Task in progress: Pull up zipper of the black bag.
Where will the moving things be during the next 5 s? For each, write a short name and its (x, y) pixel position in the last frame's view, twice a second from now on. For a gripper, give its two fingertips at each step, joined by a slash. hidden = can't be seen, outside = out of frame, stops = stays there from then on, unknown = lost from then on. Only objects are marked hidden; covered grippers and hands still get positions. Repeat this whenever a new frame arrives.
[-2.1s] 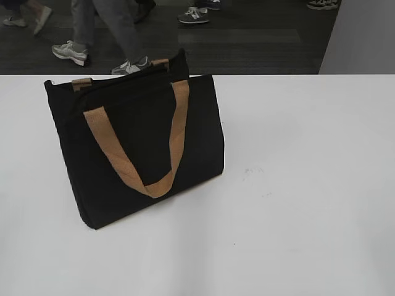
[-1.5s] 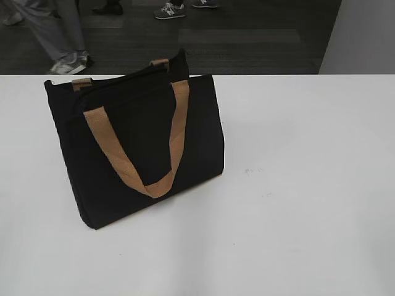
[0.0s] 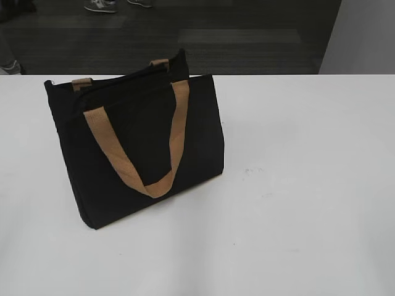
metal zipper pull with ring: hidden hidden hidden hidden hidden hidden hidden (58, 123) (47, 106) (51, 96) (67, 99)
robot's left gripper: outside outside outside (26, 161)/(43, 176) (64, 170)/(75, 191) (72, 160)/(83, 182) (76, 153)/(86, 174) (77, 163)/(79, 166) (48, 121)/(50, 124) (28, 81)/(31, 85) (35, 75)/(38, 78)
robot's right gripper: outside outside outside outside outside outside outside outside outside outside (372, 20)/(392, 6)

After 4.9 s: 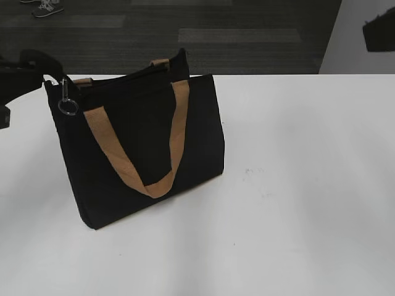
metal zipper pull with ring: (67, 100) (67, 97) (74, 95) (72, 88) (71, 85) (70, 87) (69, 86) (69, 85) (69, 85) (69, 83) (82, 80)
robot's left gripper: (35, 75)/(38, 78) (38, 76)/(41, 77) (49, 73)/(52, 74) (20, 50)/(23, 51) (16, 48)/(19, 49) (19, 56)/(21, 57) (17, 50)/(19, 51) (17, 50)/(19, 51) (17, 50)/(19, 51) (18, 52)/(19, 53) (5, 75)/(7, 77)
robot's right gripper: (379, 40)/outside (331, 6)/outside (186, 43)/(207, 23) (130, 84)/(149, 60) (92, 72)/(108, 50) (79, 79)/(89, 61) (80, 84)/(88, 66) (83, 92)/(90, 75) (85, 92)/(87, 86) (87, 89)/(87, 89) (108, 82)/(108, 82)

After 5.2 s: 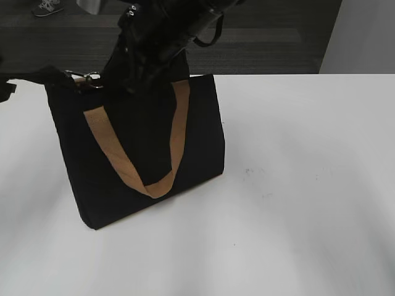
metal zipper pull with ring: (87, 78) (88, 80) (102, 80) (139, 72) (160, 65) (177, 60) (178, 62) (174, 71) stops
robot's left gripper: (4, 86)/(6, 88) outside outside outside outside outside outside outside outside/(7, 115) outside outside
robot's right gripper: (112, 81)/(112, 81) (113, 80)/(113, 80) (125, 79)/(125, 79) (162, 71)/(162, 71) (199, 60)/(199, 60) (202, 61)/(202, 61) (202, 61)/(202, 61) (194, 54)/(204, 41) (193, 35)/(200, 20) (270, 58)/(279, 41) (345, 6)/outside

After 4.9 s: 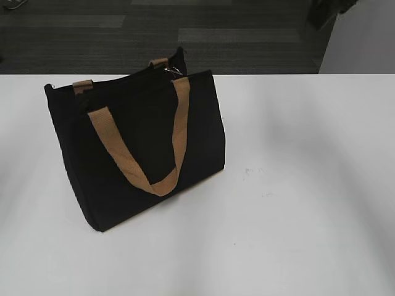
robot's right gripper: (324, 23)/(346, 8) outside outside outside outside stops

